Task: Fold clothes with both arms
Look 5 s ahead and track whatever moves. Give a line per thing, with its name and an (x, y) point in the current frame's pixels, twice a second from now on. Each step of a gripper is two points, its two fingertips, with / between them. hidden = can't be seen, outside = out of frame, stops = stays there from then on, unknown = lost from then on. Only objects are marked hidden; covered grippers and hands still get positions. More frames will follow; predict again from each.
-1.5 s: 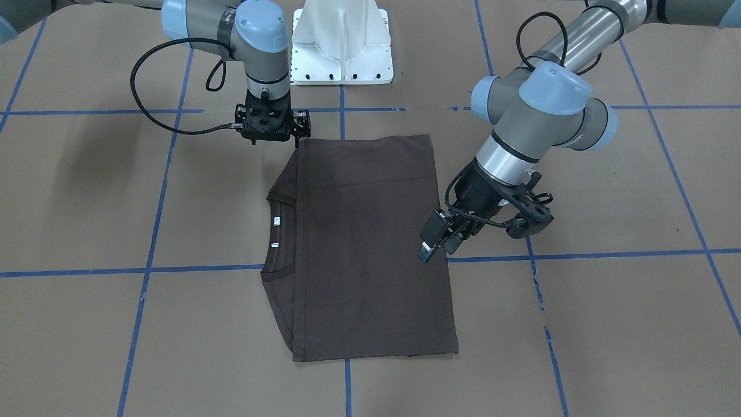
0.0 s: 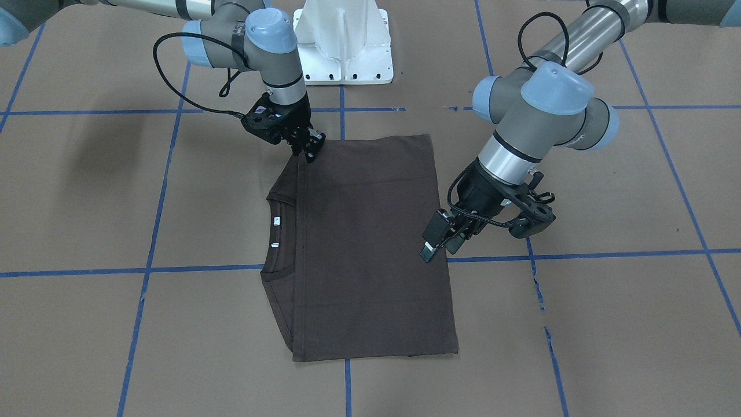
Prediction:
dark brown T-shirt: (360, 248) (360, 248) (360, 248) (360, 248) (358, 246) (358, 246) (356, 241) (352, 232) (350, 230) stops
robot's left gripper: (448, 253)/(425, 260) (448, 253)/(425, 260) (448, 253)/(425, 260) (448, 254)/(425, 261) (448, 253)/(425, 260) (448, 252)/(425, 259) (447, 210)/(427, 215) (428, 153)/(410, 159) (419, 136)/(401, 143) (417, 128)/(399, 137) (412, 126)/(397, 133)
robot's right gripper: (311, 161)/(299, 154) (309, 159)/(301, 155) (311, 160)/(291, 149) (310, 159)/(292, 149) (309, 156)/(296, 149) (305, 151)/(303, 150) (304, 137)/(302, 137) (297, 131)/(295, 130) stops

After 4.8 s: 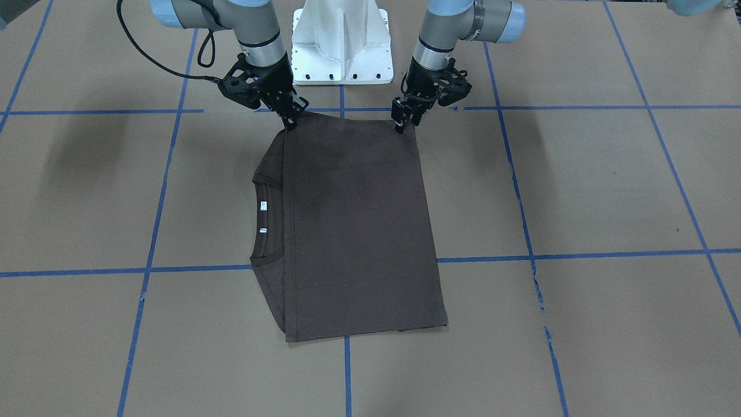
dark brown T-shirt: (347, 228) (347, 227) (340, 206) (332, 182) (331, 191) (333, 214) (334, 233) stops
robot's left gripper: (413, 127)/(397, 134) (404, 127)/(399, 129) (389, 111)/(389, 111) (379, 81)/(378, 81) (399, 107)/(398, 107) (412, 179)/(412, 179) (437, 276)/(433, 277) (474, 279)/(436, 286) (444, 235)/(407, 240) (383, 215)/(377, 215) (388, 263)/(387, 263)
robot's right gripper: (292, 129)/(291, 128) (294, 128)/(293, 127) (295, 119)/(294, 119) (281, 86)/(279, 86) (276, 121)/(274, 120) (286, 203)/(284, 202) (292, 302)/(277, 294) (257, 349)/(218, 330) (222, 363)/(180, 345) (217, 362)/(175, 345) (214, 357)/(172, 340)

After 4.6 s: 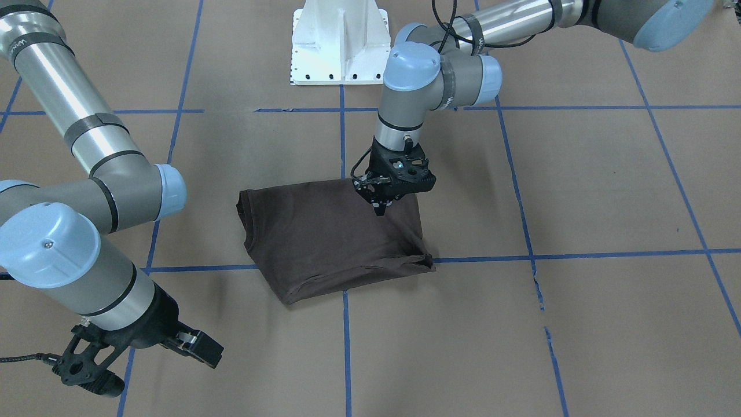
robot's left gripper: (379, 216)/(377, 216) (394, 274)/(394, 274) (475, 357)/(475, 357) (616, 344)/(615, 343) outside outside outside outside outside outside outside/(740, 200)
robot's right gripper: (217, 362)/(174, 344) (214, 357)/(171, 340) (206, 352)/(164, 336) (138, 357)/(93, 344) outside outside outside outside outside outside outside

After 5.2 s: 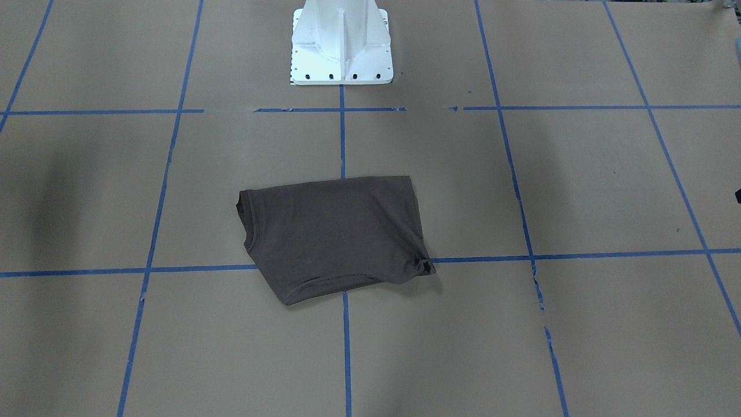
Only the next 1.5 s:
robot's left gripper: outside/(739, 201) outside/(718, 202) outside/(706, 202) outside/(706, 201)

